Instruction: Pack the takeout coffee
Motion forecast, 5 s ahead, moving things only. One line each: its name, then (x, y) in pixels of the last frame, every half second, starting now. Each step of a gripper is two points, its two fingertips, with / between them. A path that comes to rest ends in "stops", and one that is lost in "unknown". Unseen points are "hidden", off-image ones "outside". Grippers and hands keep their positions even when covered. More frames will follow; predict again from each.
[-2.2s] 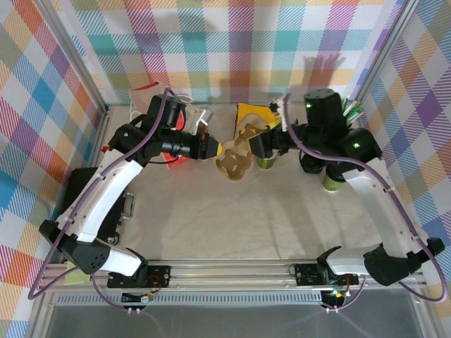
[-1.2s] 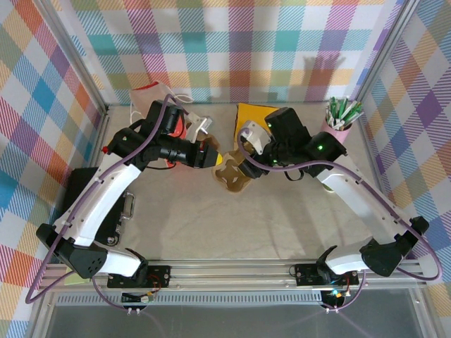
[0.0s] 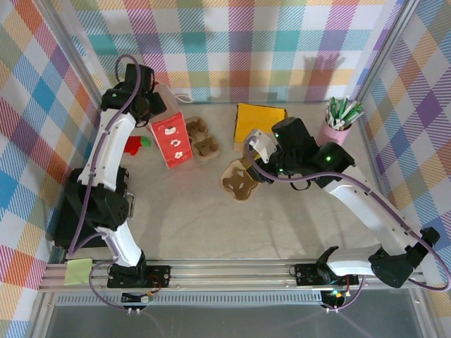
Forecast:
brown pulp cup carrier: (249, 173) (250, 173) (248, 166) (246, 159) (244, 158) (243, 167) (245, 172) (244, 178) (244, 183) (244, 186) (243, 188)
red paper bag: (163, 125) (163, 125) (185, 145) (206, 165) (228, 179) (239, 184) (242, 187) stops
robot's left gripper: (139, 114)/(156, 106) (136, 116)/(144, 113) (141, 121)/(141, 121) (166, 148)/(166, 148) (206, 161)/(206, 161) (217, 165)/(218, 165) (220, 169)/(220, 169) (221, 172)/(221, 172) (221, 170)/(221, 170) stops
robot's right gripper: (248, 170)/(253, 163) (250, 170)/(254, 165) (253, 171)/(258, 165) (256, 164)/(260, 157) (241, 162)/(244, 156) (237, 172)/(239, 169) (245, 171)/(247, 169) (247, 181)/(251, 178) (247, 189)/(251, 184) (247, 192)/(251, 186) (247, 197)/(253, 189)

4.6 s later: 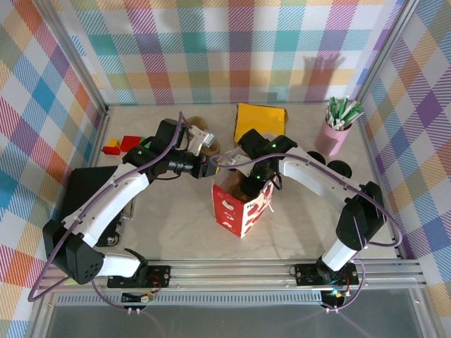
brown pulp cup carrier: (244, 186) (243, 189) (244, 189) (237, 187) (225, 187) stops
red paper bag: (244, 189) (244, 190) (242, 189) (233, 181) (221, 180) stops
robot's left gripper: (220, 168)/(220, 168) (220, 168)/(220, 168) (218, 166)/(218, 166) (211, 167)/(211, 167) (183, 160)/(195, 160) (210, 163)/(218, 163) (220, 182)/(223, 182) (221, 199)/(221, 199) (218, 211)/(218, 211) (218, 211)/(219, 211) (222, 185)/(222, 185)
robot's right gripper: (247, 193)/(251, 186) (247, 198)/(253, 188) (239, 187)/(250, 173) (241, 163)/(259, 157) (236, 163)/(255, 163) (237, 165)/(244, 165) (239, 164)/(242, 165) (243, 166)/(243, 166) stops

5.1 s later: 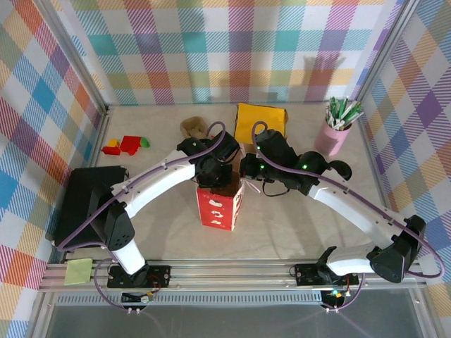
robot's left gripper: (222, 184)/(222, 184) (220, 164)/(225, 163) (175, 142)/(194, 140) (166, 133)/(194, 135) (173, 125)/(198, 125) (192, 142)/(216, 145) (195, 156)/(221, 163) (203, 164)/(216, 167) (206, 161)/(209, 162) (194, 156)/(210, 157) (195, 156)/(208, 157)
robot's right gripper: (242, 167)/(242, 167) (241, 166)/(246, 167) (244, 146)/(262, 146) (252, 130)/(272, 130) (245, 121)/(264, 122) (252, 119)/(273, 119) (258, 113)/(278, 116) (256, 111)/(276, 115) (254, 108)/(274, 112) (255, 108)/(275, 112) (267, 109)/(287, 115)

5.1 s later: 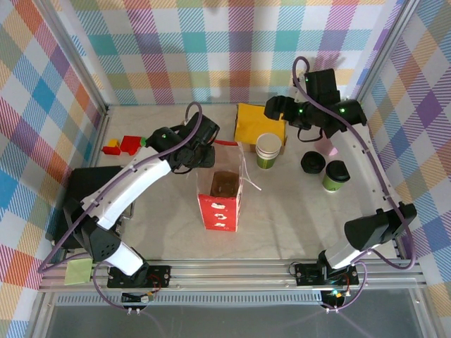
robot's left gripper: (196, 156)/(207, 157) (199, 156)/(201, 156) (201, 156)/(201, 156) (202, 160)/(203, 160) (206, 159)/(207, 159) stops
robot's right gripper: (268, 111)/(288, 117) (280, 122)/(299, 130) (321, 145)/(341, 159) (329, 156)/(351, 169) (330, 160)/(350, 173) (329, 159)/(348, 171) (330, 154)/(350, 167) (333, 160)/(352, 173) (331, 161)/(350, 173) (331, 161)/(350, 173) (334, 161)/(353, 173)

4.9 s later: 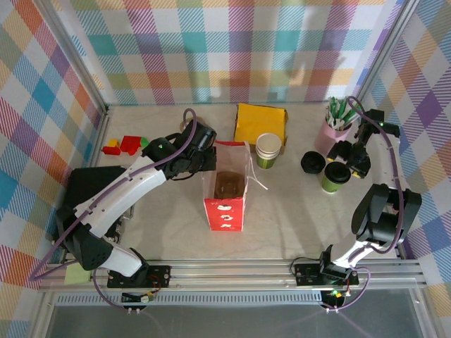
green cup with black lid: (335, 177) (335, 177) (335, 177) (334, 178) (333, 178) (332, 178) (329, 179) (326, 179) (326, 179) (321, 179) (313, 182)
robot's right gripper: (333, 161)/(353, 173) (333, 164)/(351, 175) (332, 165)/(348, 176) (331, 166)/(348, 177) (329, 166)/(347, 176) (326, 168)/(345, 176) (322, 169)/(342, 176) (318, 171)/(338, 175) (318, 171)/(337, 175) (314, 171)/(333, 174) (305, 174)/(323, 177)

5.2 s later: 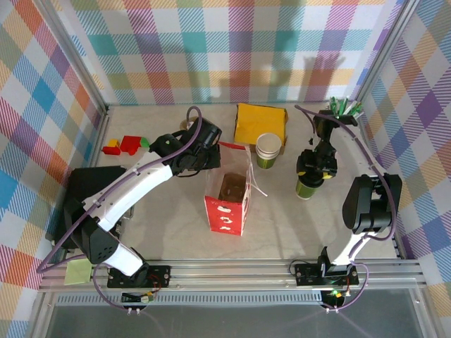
green cup with black lid: (309, 183) (294, 155) (275, 136) (252, 134) (232, 155) (229, 168) (230, 175) (231, 177) (233, 181) (234, 186) (236, 190)
robot's left gripper: (211, 159)/(212, 159) (209, 156)/(210, 156) (197, 151)/(210, 147) (186, 157)/(199, 154) (190, 158)/(202, 155) (180, 145)/(192, 142) (200, 144)/(213, 141) (205, 149)/(215, 147) (207, 153)/(209, 153) (200, 156)/(213, 153) (200, 155)/(213, 153)
robot's right gripper: (302, 174)/(321, 177) (294, 152)/(315, 153) (273, 123)/(293, 126) (252, 126)/(271, 131) (227, 147)/(246, 149) (225, 159)/(245, 160) (223, 168)/(242, 167) (223, 168)/(243, 166) (223, 173)/(242, 171) (224, 183)/(242, 179) (225, 184)/(243, 180)

